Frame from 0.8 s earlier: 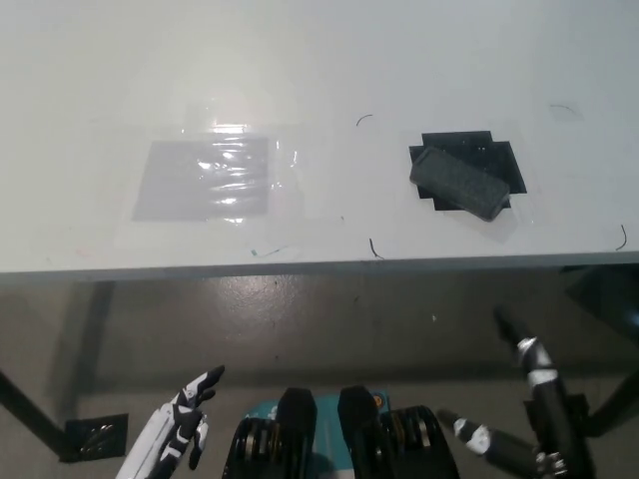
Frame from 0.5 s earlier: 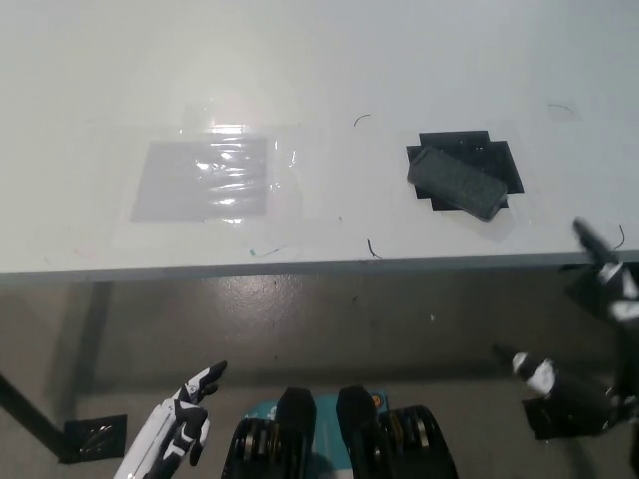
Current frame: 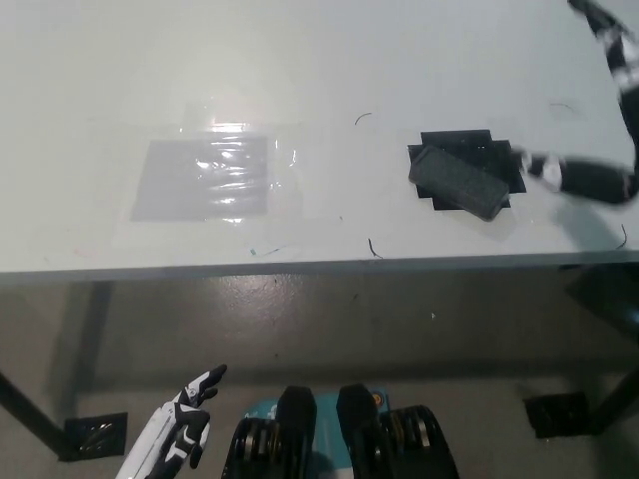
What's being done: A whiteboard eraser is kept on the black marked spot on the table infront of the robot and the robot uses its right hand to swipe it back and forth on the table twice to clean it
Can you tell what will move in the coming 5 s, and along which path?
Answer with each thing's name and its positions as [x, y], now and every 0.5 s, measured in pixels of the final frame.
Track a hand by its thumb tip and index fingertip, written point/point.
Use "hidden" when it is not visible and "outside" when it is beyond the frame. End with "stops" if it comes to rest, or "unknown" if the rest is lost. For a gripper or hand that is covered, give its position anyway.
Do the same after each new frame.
dark grey whiteboard eraser: [460, 182] [460, 182] [460, 182] [460, 182] [460, 182] [462, 179] [470, 157] [479, 124] [467, 135] [446, 145] [338, 168]
left robot hand: [193, 467]/[226, 366] [203, 440]/[226, 369] [210, 418]/[225, 371] [210, 422]/[225, 375] [210, 426]/[225, 379] [211, 426]/[225, 380] [212, 426]/[226, 380] [214, 423]/[227, 376] [215, 427]/[228, 379] stops
right robot hand: [509, 155]/[570, 0] [476, 137]/[509, 16] [448, 139]/[456, 54] [449, 177]/[452, 107] [455, 200]/[458, 132] [474, 209]/[484, 141] [480, 185]/[499, 135] [485, 161]/[509, 114] [476, 175]/[497, 124] [454, 187]/[474, 133] [350, 207]/[361, 154]

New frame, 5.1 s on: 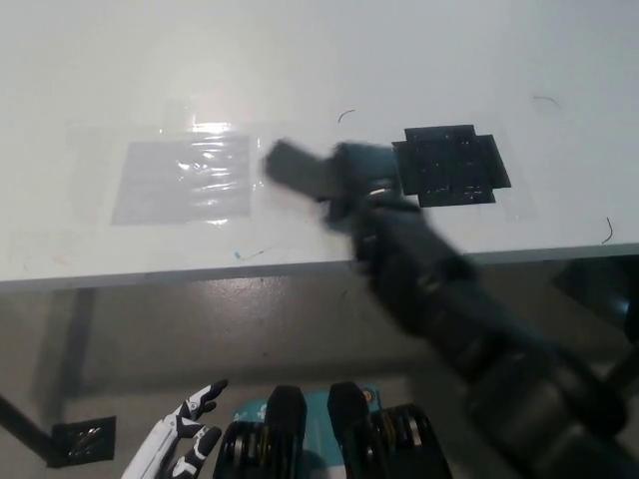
dark grey whiteboard eraser: [312, 174] [165, 211] [359, 170] [542, 161] [595, 166] [593, 162] [404, 173] [427, 172] [482, 166] [488, 168] [489, 169]
left robot hand: [219, 428]/[228, 380] [218, 429]/[226, 380] [218, 426]/[225, 377] [220, 430]/[225, 379] [222, 437]/[225, 386] [223, 440]/[226, 390] [227, 436]/[229, 384] stops
right robot hand: [326, 212]/[333, 160] [191, 246]/[192, 188] [372, 205]/[381, 153] [552, 202]/[566, 149] outside [607, 204]/[623, 151] [423, 212]/[426, 157] [447, 211]/[452, 155] [492, 191]/[506, 128] [448, 124]/[478, 24] [460, 142]/[520, 1]

